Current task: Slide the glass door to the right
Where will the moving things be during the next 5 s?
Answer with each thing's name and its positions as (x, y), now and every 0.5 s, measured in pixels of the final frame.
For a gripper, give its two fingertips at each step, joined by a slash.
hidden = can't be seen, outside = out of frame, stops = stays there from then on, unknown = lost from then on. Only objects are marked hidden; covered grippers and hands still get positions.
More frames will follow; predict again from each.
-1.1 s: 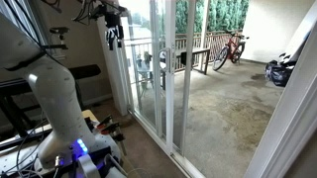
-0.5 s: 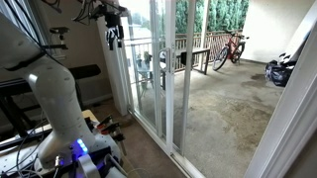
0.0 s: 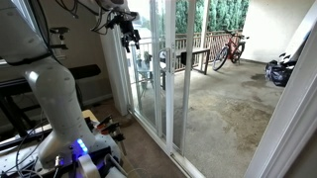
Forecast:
gripper: (138, 50)/(130, 53) (149, 50)/(140, 52) (157, 48)/(148, 49) (159, 49)/(153, 48) (163, 49)/(158, 48) (166, 51)/(162, 49) (164, 52)/(160, 49) (167, 52)/(163, 50) (170, 55)/(166, 52) (171, 57)/(168, 53) (178, 59)/(174, 54)

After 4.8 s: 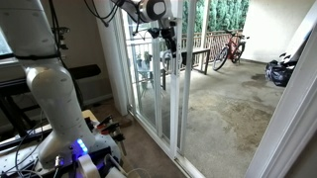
white-framed sliding glass door: (155, 70) (160, 71) (165, 73) (172, 75) (180, 77) (189, 79) (198, 80) (204, 81) stops
gripper: (175, 58)/(171, 54) (182, 60)/(178, 55) (191, 63)/(186, 56) (203, 67)/(198, 59) (217, 71)/(212, 63) (234, 76)/(225, 66) (247, 82)/(239, 68) (272, 102)/(265, 77) (308, 140)/(283, 103) (263, 92)/(242, 77) (214, 84)/(198, 75)

